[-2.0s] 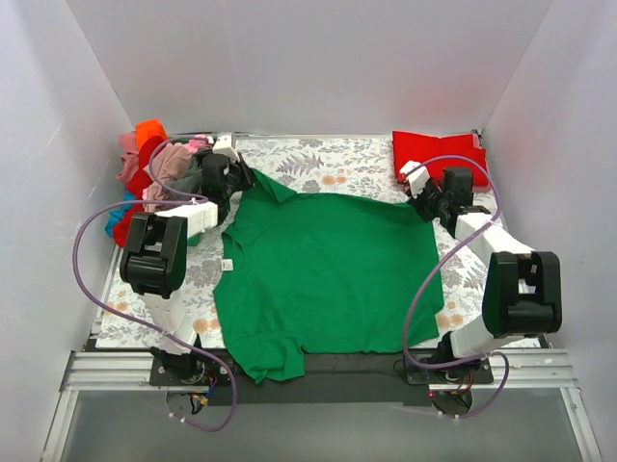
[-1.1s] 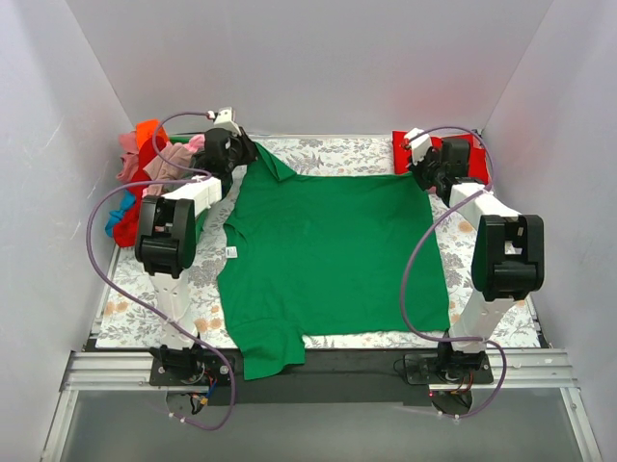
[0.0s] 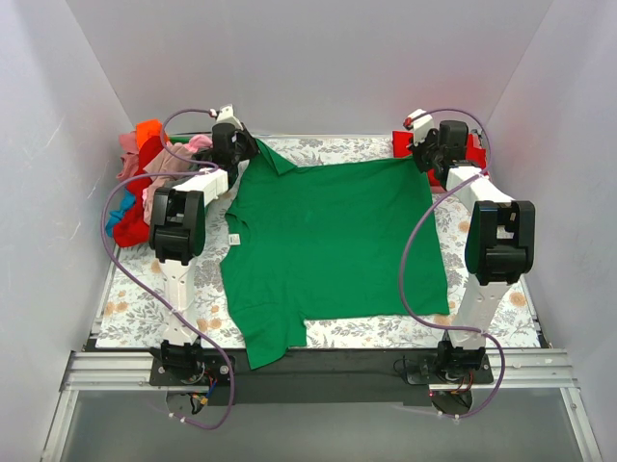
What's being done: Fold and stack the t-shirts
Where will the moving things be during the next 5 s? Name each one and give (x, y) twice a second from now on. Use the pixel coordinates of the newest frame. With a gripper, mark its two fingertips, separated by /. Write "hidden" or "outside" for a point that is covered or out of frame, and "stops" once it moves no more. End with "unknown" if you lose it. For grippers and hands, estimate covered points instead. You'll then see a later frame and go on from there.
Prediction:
green t-shirt: (329, 246) (330, 246) (330, 246) (330, 251) (330, 253) (330, 254) (330, 256) (330, 259) stops
robot's left gripper: (255, 142)/(257, 141) (257, 142)/(259, 141) (260, 145)/(262, 144) (259, 159)/(261, 159) (257, 167)/(259, 166) (253, 165)/(254, 164) (252, 176)/(254, 176) (249, 189)/(251, 189) (249, 198)/(251, 197) (251, 201)/(253, 201) (252, 207)/(253, 206)
robot's right gripper: (416, 155)/(416, 155) (416, 157)/(416, 157) (416, 165)/(416, 165) (416, 172)/(416, 172) (419, 177)/(419, 177) (425, 181)/(425, 181) (423, 189)/(423, 189) (425, 196)/(425, 196) (425, 201)/(425, 201) (425, 206)/(425, 206) (426, 206)/(426, 206)

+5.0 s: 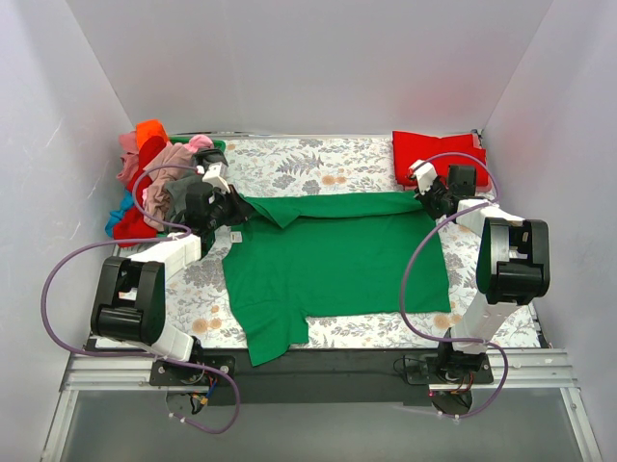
green t-shirt: (330, 264) (330, 264) (331, 264) (333, 264) (336, 267) (343, 271) (349, 273) (349, 273) (349, 273) (344, 271) (338, 269)
robot's left gripper: (252, 207)/(253, 206) (239, 223)/(260, 218) (227, 242)/(247, 225) (227, 295)/(241, 278) (237, 298)/(240, 295) (241, 291)/(246, 285) (257, 238)/(267, 232) (253, 209)/(262, 205) (257, 208)/(259, 207) (242, 206)/(244, 205) (235, 199)/(242, 193)
robot's right gripper: (426, 206)/(426, 206) (423, 214)/(436, 203) (429, 237)/(449, 225) (436, 270)/(452, 263) (443, 277)/(443, 277) (466, 294)/(466, 293) (448, 266)/(458, 260) (416, 236)/(424, 230) (415, 235)/(423, 229) (417, 239)/(427, 233) (421, 227)/(432, 223)

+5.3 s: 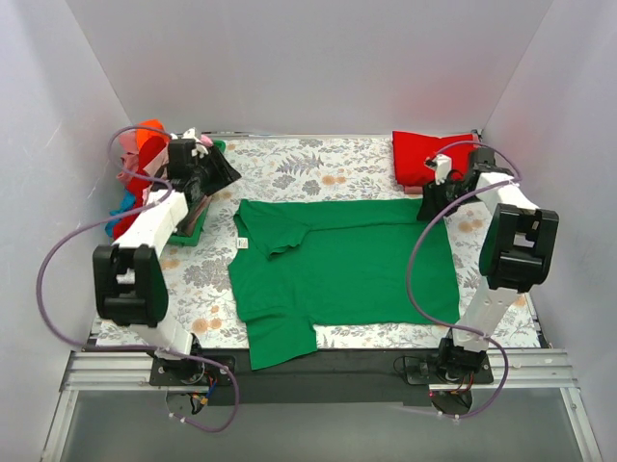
robot's left gripper: (228, 183)/(240, 176) (285, 234)/(299, 239) (288, 236)/(300, 245) (287, 232)/(290, 234) (296, 221)/(303, 224) (293, 228)/(303, 233) (286, 241)/(296, 248) (284, 239)/(292, 244) (288, 240)/(289, 241) (284, 234)/(285, 234) (287, 242)/(288, 243)
robot's right gripper: (415, 218)/(425, 213) (357, 243)/(358, 230) (386, 249)/(391, 239) stops

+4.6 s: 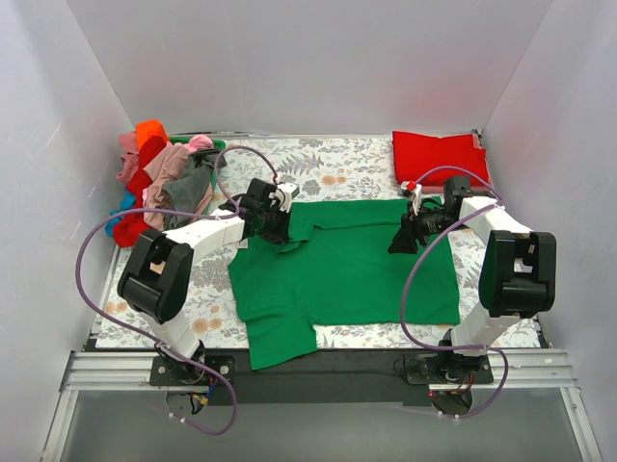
robot's left gripper: (287, 240)/(288, 240) (286, 242)/(287, 242) (286, 244)/(288, 245) (285, 245)/(286, 246) (284, 243)/(285, 243) (282, 243)/(285, 244) (278, 243)/(285, 245) (267, 252)/(278, 253) (271, 257)/(283, 258) (277, 258)/(287, 259) (276, 254)/(286, 256)
robot's right gripper: (388, 250)/(392, 241) (378, 255)/(382, 246) (317, 242)/(321, 233) (306, 235)/(311, 229) (305, 236)/(308, 232) (307, 237)/(310, 234) (307, 237)/(309, 235) (316, 231)/(316, 231) (319, 229)/(319, 229) stops

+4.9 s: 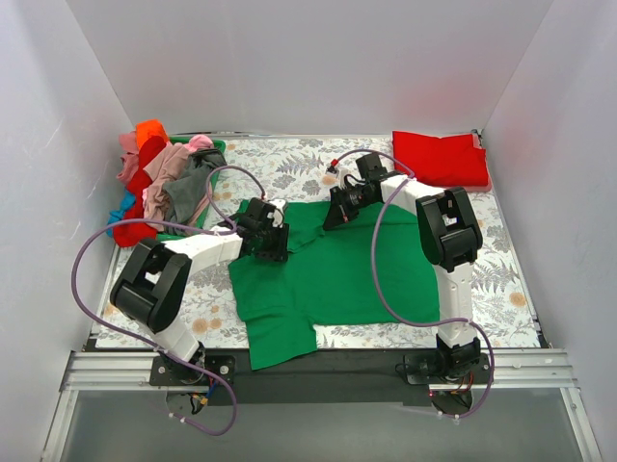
robot's left gripper: (277, 256)/(287, 258) (277, 253)/(284, 254) (279, 252)/(281, 253) (273, 256)/(276, 257) (264, 257)/(276, 261) (231, 218)/(258, 214) (239, 215)/(255, 210) stops
robot's right gripper: (323, 227)/(323, 227) (323, 227)/(323, 227) (323, 228)/(323, 228) (324, 231)/(324, 231) (326, 238)/(328, 237) (376, 207)/(382, 202) (433, 211)/(441, 209) (442, 217)/(451, 216) (439, 216)/(444, 216) (440, 218)/(440, 218) (443, 211)/(443, 211)

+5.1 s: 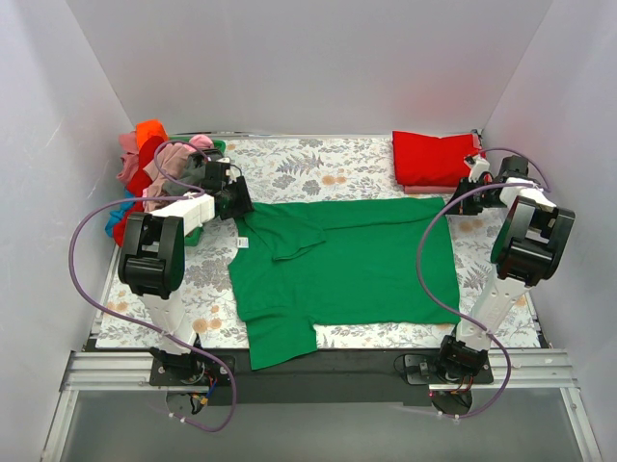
robot's left gripper: (238, 213)/(252, 209) (238, 213)/(252, 209) (238, 213)/(252, 209) (237, 213)/(251, 209) (237, 213)/(251, 209) (237, 213)/(251, 209) (237, 213)/(251, 209) (237, 213)/(251, 209) (237, 213)/(251, 209) (236, 213)/(250, 209) (216, 185)/(247, 178)
robot's right gripper: (443, 211)/(443, 211) (442, 220)/(442, 220) (442, 220)/(444, 220) (442, 220)/(443, 220) (444, 218)/(444, 218) (448, 218)/(448, 218) (447, 218)/(449, 219) (448, 220)/(448, 220) (452, 218)/(452, 218) (451, 229)/(453, 229) (446, 225)/(456, 223)

